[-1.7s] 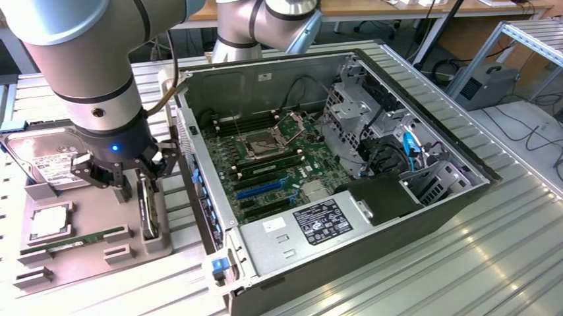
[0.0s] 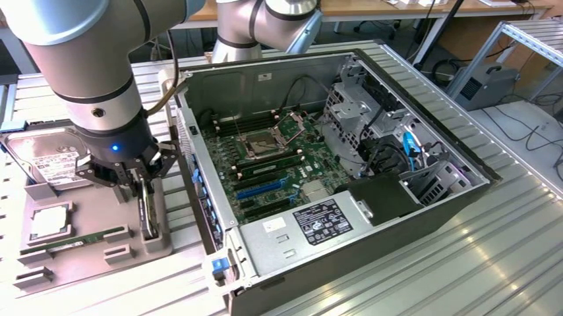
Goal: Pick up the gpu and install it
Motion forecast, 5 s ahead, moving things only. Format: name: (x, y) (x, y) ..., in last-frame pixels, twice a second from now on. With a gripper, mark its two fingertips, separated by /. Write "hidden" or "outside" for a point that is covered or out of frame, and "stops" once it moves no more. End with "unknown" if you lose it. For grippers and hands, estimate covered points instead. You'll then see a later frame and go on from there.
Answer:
graphics card with metal bracket: (147, 207) (147, 207) (147, 206) (146, 206) (146, 205) (145, 204) (144, 202) (144, 201) (143, 199) stops
gripper: (150, 190)/(139, 192) (150, 189)/(139, 192) (149, 189)/(138, 191) (149, 188)/(138, 190) (149, 186)/(137, 189) (148, 185)/(137, 187) (148, 183)/(136, 186) (147, 181)/(135, 184) (146, 180)/(135, 182) stops

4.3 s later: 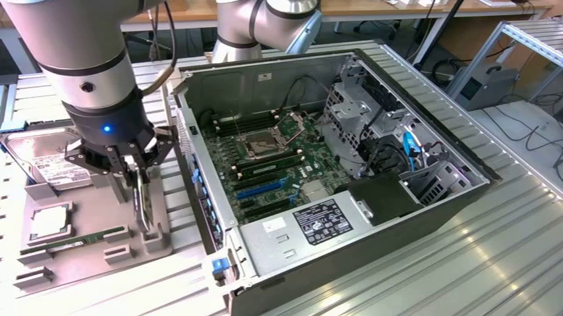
graphics card with metal bracket: (142, 198) (142, 196) (141, 194) (140, 193) (139, 190) (138, 187) (138, 186) (137, 185) stops
gripper: (146, 179)/(134, 181) (145, 177)/(133, 179) (144, 175)/(133, 177) (144, 173)/(132, 175) (143, 170)/(131, 173) (142, 168)/(130, 170) (142, 166)/(129, 169) (141, 165)/(129, 167) stops

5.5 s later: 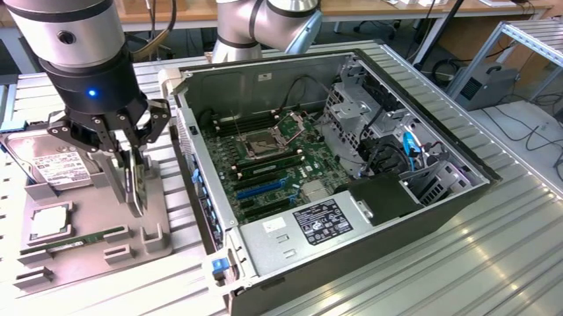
graphics card with metal bracket: (135, 180) (135, 178) (134, 177) (134, 175) (133, 173) (133, 172) (132, 170) (132, 169) (131, 168) stops
gripper: (139, 160)/(127, 162) (139, 158)/(126, 160) (138, 156)/(125, 158) (137, 154)/(124, 157) (137, 153)/(124, 155) (136, 151)/(123, 154) (136, 150)/(122, 152) (135, 148)/(122, 150) (135, 147)/(121, 149) stops

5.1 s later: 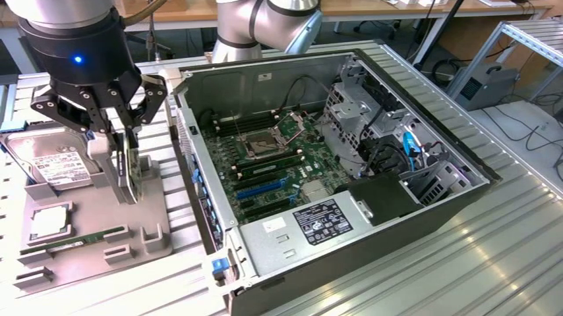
graphics card with metal bracket: (130, 164) (130, 163) (129, 162) (129, 161) (129, 159) (129, 158) (128, 156) (127, 152) (126, 147) (124, 144) (124, 143)
gripper: (133, 143)/(120, 145) (133, 142)/(119, 144) (133, 141)/(119, 143) (132, 139)/(118, 142) (132, 138)/(118, 141) (131, 137)/(117, 139) (131, 136)/(117, 138) (130, 134)/(116, 136) (128, 128)/(114, 131) (127, 123)/(112, 126) (126, 122)/(111, 125)

